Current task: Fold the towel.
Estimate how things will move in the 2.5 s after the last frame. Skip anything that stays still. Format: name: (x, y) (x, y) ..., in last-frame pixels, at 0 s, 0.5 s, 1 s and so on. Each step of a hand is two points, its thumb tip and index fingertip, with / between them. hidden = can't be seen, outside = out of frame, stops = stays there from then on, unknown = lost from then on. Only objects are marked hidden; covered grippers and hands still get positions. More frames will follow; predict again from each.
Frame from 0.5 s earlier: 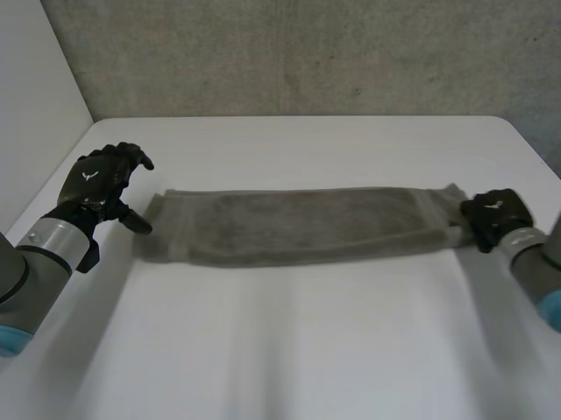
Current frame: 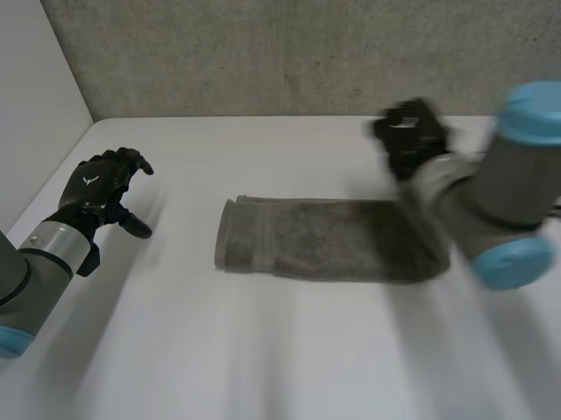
gray towel: (348, 234) (285, 241) (286, 241) (288, 240) (323, 270) (295, 271)
left hand: (149, 234)/(152, 172) (162, 243)/(167, 182) (191, 262)/(202, 200) (196, 266)/(208, 204) (190, 205)/(199, 134) (215, 196)/(215, 128)
right hand: (384, 149)/(371, 128) (367, 292)/(330, 222) (380, 278)/(362, 235) (380, 261)/(373, 237) (373, 249)/(358, 223) (286, 282)/(262, 246)

